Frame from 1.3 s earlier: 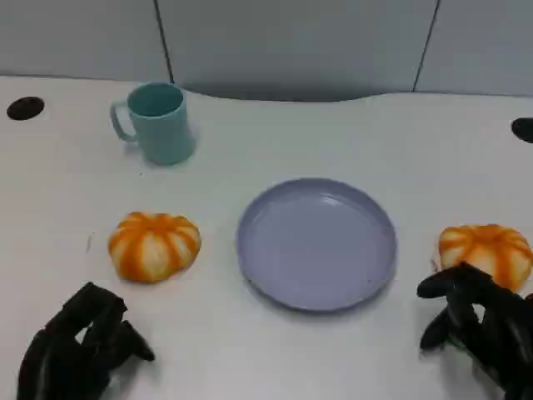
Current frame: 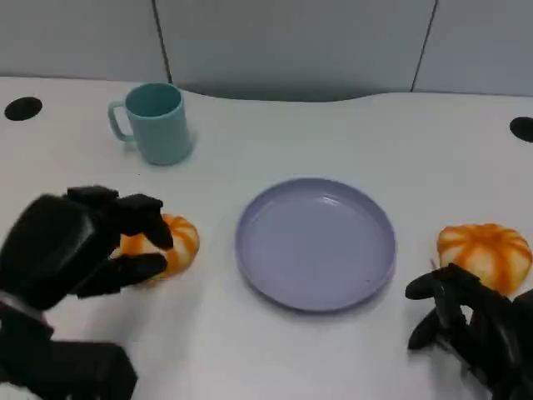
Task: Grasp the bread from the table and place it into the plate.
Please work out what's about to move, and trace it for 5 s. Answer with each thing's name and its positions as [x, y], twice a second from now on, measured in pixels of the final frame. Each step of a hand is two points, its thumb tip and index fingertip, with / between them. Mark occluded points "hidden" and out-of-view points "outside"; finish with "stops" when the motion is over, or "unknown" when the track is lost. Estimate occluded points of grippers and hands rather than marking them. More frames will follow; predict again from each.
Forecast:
orange-striped round bread: [154, 247] [154, 247] [154, 247] [154, 247] [154, 227] [208, 205] [299, 181] [297, 216] [294, 246] [291, 256] [291, 256]
left black robot hand: [164, 262]/[169, 246] [139, 262]/[180, 184] [150, 262]/[181, 205] [159, 262]/[190, 223] [165, 240]/[180, 200] [222, 225]/[230, 183] [312, 213]/[321, 169] [310, 231]/[343, 178] [310, 236]/[359, 167] [300, 198]/[320, 108] [212, 227]/[187, 180]
right black robot hand: [411, 347]/[407, 292] [406, 348]/[403, 293] [406, 350]/[404, 297] [409, 355]/[406, 300] [409, 354]/[407, 299] [407, 352]/[405, 298] [405, 351]/[402, 297] [400, 352]/[397, 298] [396, 353]/[392, 299] [397, 354]/[393, 299] [402, 356]/[399, 301]

